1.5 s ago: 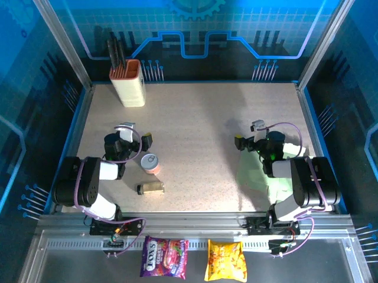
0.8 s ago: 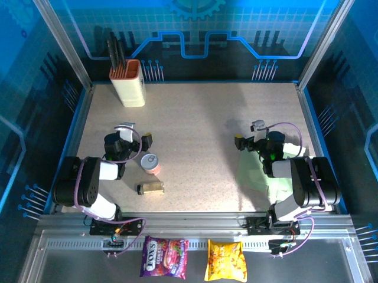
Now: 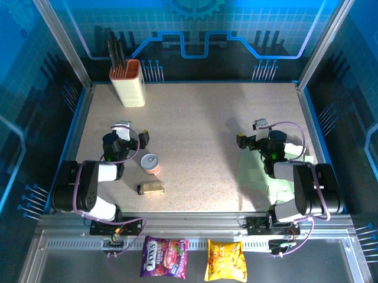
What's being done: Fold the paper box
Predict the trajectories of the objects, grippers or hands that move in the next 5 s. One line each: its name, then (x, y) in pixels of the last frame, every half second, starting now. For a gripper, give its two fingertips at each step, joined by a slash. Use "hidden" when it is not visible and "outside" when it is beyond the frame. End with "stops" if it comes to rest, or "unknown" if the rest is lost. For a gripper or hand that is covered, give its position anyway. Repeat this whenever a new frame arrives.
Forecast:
light green flat paper box: (273, 173) (273, 173) (273, 173) (273, 168) (272, 165) (270, 161) (268, 156) (266, 152) (248, 148) (231, 146) (223, 145)
robot's left gripper: (127, 129)/(145, 131) (111, 126)/(131, 120) (115, 129)/(135, 121) (120, 133)/(139, 128) (120, 135)/(140, 130) (122, 137)/(141, 132) (122, 136)/(141, 131) (123, 136)/(142, 131) (123, 136)/(142, 130) (141, 136)/(158, 130) (172, 134)/(187, 130)
robot's right gripper: (239, 133)/(258, 127) (250, 128)/(270, 128) (276, 147)/(290, 160) (274, 150)/(287, 164) (243, 133)/(259, 139) (221, 133)/(237, 134) (267, 136)/(283, 147) (263, 128)/(278, 138) (218, 125)/(234, 129) (188, 129)/(204, 131) (209, 117)/(220, 122)

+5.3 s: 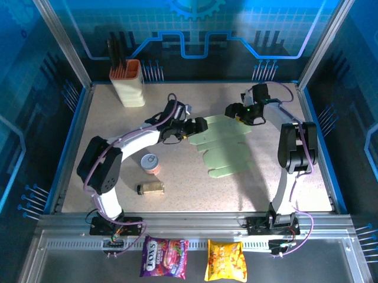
light green flat paper box: (223, 144) (222, 144) (217, 146) (208, 148) (200, 150) stops
robot's left gripper: (192, 133)/(206, 128) (199, 137)/(213, 131) (188, 140)/(201, 133) (175, 140)/(189, 133) (167, 136)/(182, 131) (167, 148)/(181, 143) (173, 150)/(184, 145) (172, 152)/(184, 147) (173, 152)/(183, 148) (173, 152)/(183, 148) (173, 147)/(184, 144)
robot's right gripper: (226, 115)/(236, 120) (230, 127)/(240, 132) (227, 133)/(236, 138) (216, 142)/(227, 145) (215, 139)/(226, 142) (197, 144)/(204, 146) (197, 150)/(203, 151) stops

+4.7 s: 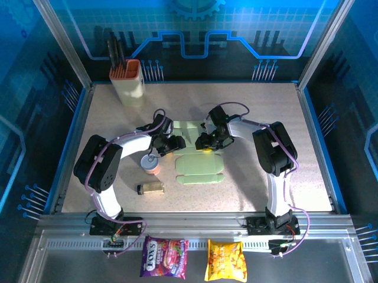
robot's left gripper: (172, 151)/(183, 147) (173, 149)/(184, 145) (172, 150)/(185, 146) (174, 151)/(185, 147) (174, 150)/(185, 146) (179, 146)/(190, 141) (185, 149)/(194, 144) (187, 150)/(195, 145) (180, 135)/(189, 129) (177, 121)/(186, 115) (175, 123)/(185, 117)
robot's right gripper: (197, 150)/(203, 151) (197, 150)/(203, 151) (197, 150)/(203, 151) (197, 150)/(204, 151) (198, 150)/(204, 151) (198, 150)/(204, 151) (199, 150)/(203, 151) (200, 150)/(204, 150) (195, 134)/(200, 134) (192, 124)/(197, 125) (193, 123)/(197, 124)

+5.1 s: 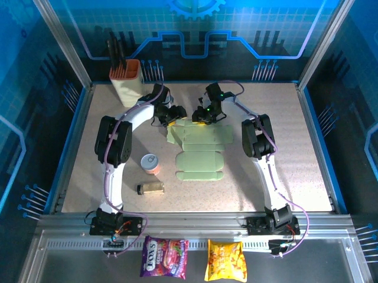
robot's left gripper: (174, 123)/(185, 117) (177, 122)/(184, 118) (181, 123)/(189, 119) (187, 123)/(193, 120) (185, 124)/(192, 120) (170, 116)/(179, 111) (164, 129)/(174, 124) (167, 135)/(175, 131) (172, 137)/(179, 133) (172, 140)/(177, 137) (172, 139)/(174, 138)
robot's right gripper: (193, 123)/(197, 124) (193, 123)/(198, 124) (193, 123)/(197, 124) (195, 125)/(197, 125) (195, 125)/(197, 126) (198, 122)/(202, 123) (202, 140)/(207, 141) stops

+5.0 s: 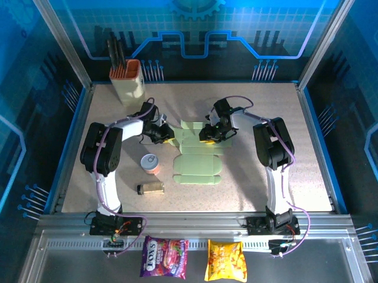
light green flat paper box: (198, 151) (198, 151) (199, 149) (199, 135) (198, 125) (199, 130) (208, 156) (209, 166) (209, 165) (208, 158) (205, 137)
robot's left gripper: (172, 139)/(174, 138) (172, 141)/(177, 137) (171, 140)/(172, 139) (173, 120)/(173, 120) (179, 113)/(179, 113) (177, 124)/(177, 124) (176, 144)/(176, 144) (177, 151)/(177, 151) (177, 150)/(177, 151) (171, 124)/(177, 139) (158, 105)/(172, 113)
robot's right gripper: (200, 141)/(206, 143) (200, 141)/(206, 142) (200, 141)/(206, 142) (210, 121)/(217, 121) (222, 111)/(229, 107) (228, 110)/(235, 101) (224, 145)/(229, 122) (220, 161)/(220, 147) (220, 158)/(220, 158) (218, 149)/(218, 149) (219, 126)/(219, 126)

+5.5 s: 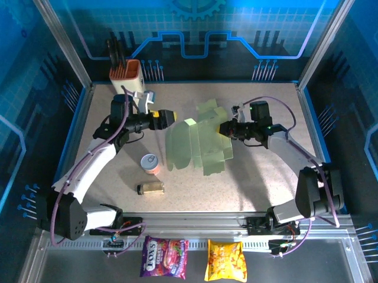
light green flat paper box: (202, 139) (208, 153) (210, 159) (212, 163) (212, 163) (212, 164) (213, 169) (214, 171) (213, 169) (210, 166) (209, 164)
robot's left gripper: (162, 114)/(176, 115) (176, 143)/(188, 143) (179, 155)/(190, 153) (179, 153)/(190, 151) (178, 139)/(190, 141) (176, 134)/(189, 138) (175, 130)/(187, 139) (179, 136)/(189, 147) (189, 145)/(189, 145) (195, 140)/(195, 141) (199, 141)/(199, 141)
robot's right gripper: (217, 131)/(217, 131) (223, 143)/(224, 143) (226, 147)/(227, 147) (220, 150)/(220, 149) (218, 149)/(219, 149) (218, 149)/(219, 149) (219, 150)/(220, 149) (218, 155)/(219, 153) (218, 154)/(218, 153) (219, 146)/(219, 146) (220, 150)/(221, 150)

